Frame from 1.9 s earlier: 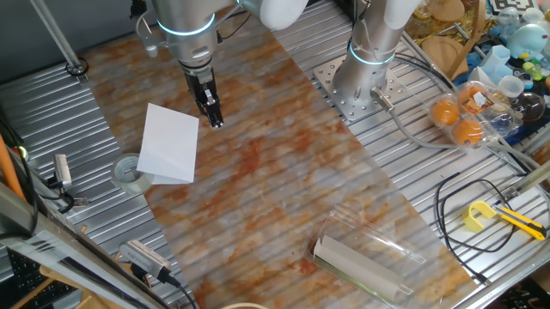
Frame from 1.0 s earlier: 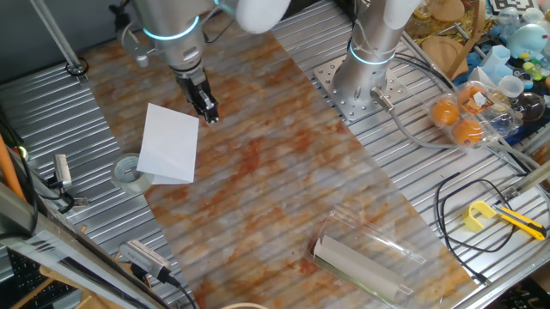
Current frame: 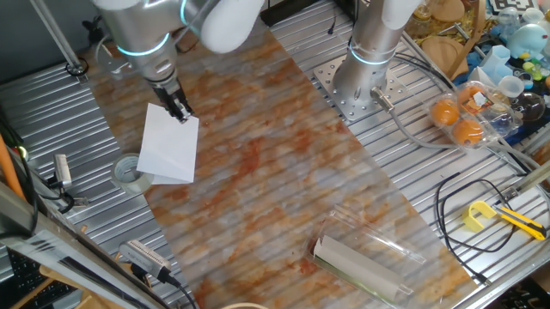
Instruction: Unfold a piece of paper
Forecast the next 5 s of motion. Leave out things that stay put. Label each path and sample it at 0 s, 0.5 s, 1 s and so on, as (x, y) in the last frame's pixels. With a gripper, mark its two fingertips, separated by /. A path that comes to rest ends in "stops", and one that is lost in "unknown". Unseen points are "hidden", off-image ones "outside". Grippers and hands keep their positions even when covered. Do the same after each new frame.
gripper: (185, 120)/(185, 120) (174, 116)/(174, 116) (170, 118)/(170, 118) (170, 119)/(170, 119) (170, 120)/(170, 120) (154, 122)/(154, 122) (136, 123)/(136, 123) (134, 130)/(134, 130) (135, 135)/(135, 135) (136, 138)/(136, 138) (141, 139)/(141, 139)

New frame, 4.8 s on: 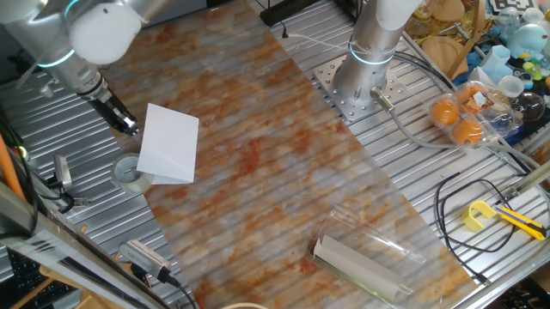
white sheet of paper: (169, 146) (170, 146) (171, 145) (172, 145) (173, 144) (174, 144) (173, 146) (174, 146) (176, 146) (179, 146) (183, 146)
gripper: (139, 138)/(139, 138) (147, 140)/(147, 140) (150, 140)/(150, 140) (160, 141)/(160, 141) (161, 143)/(161, 143) (174, 141)/(174, 141) (184, 143)/(184, 143) (194, 141)/(194, 141) (203, 141)/(203, 141) stops

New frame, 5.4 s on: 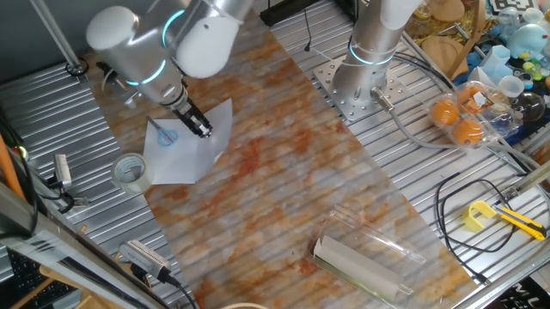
gripper: (207, 137)/(207, 137) (217, 138)/(217, 138) (221, 140)/(221, 140) (223, 140)/(223, 140) (225, 139)/(225, 139) (225, 140)/(225, 140) (225, 140)/(225, 140) (224, 137)/(224, 137) stops

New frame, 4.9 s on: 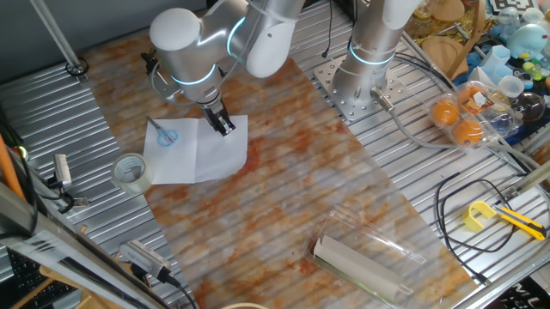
gripper: (224, 133)/(224, 133) (226, 138)/(226, 138) (229, 143)/(229, 143) (230, 143)/(230, 143) (230, 144)/(230, 144) (230, 144)/(230, 144) (230, 144)/(230, 144) (232, 148)/(232, 148) (236, 154)/(236, 154) stops

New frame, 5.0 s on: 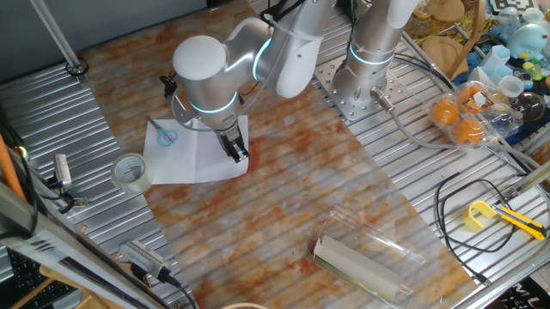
gripper: (237, 158)/(237, 158) (237, 162)/(237, 162) (237, 167)/(237, 167) (237, 168)/(237, 168) (238, 167)/(238, 167) (238, 167)/(238, 167) (241, 173)/(241, 173) stops

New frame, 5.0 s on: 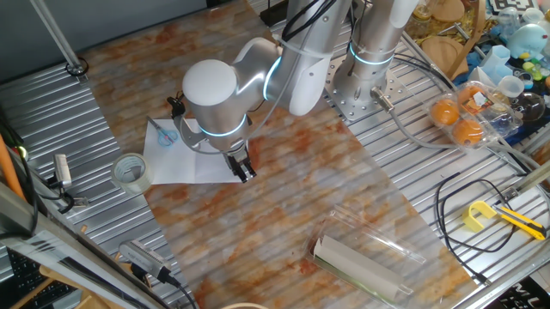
gripper: (243, 176)/(243, 176) (243, 177)/(243, 177) (243, 176)/(243, 176) (242, 174)/(242, 174) (238, 168)/(238, 168) (236, 164)/(236, 164) (236, 156)/(236, 156) (233, 151)/(233, 151) (231, 143)/(231, 143) (228, 136)/(228, 136) (228, 129)/(228, 129)

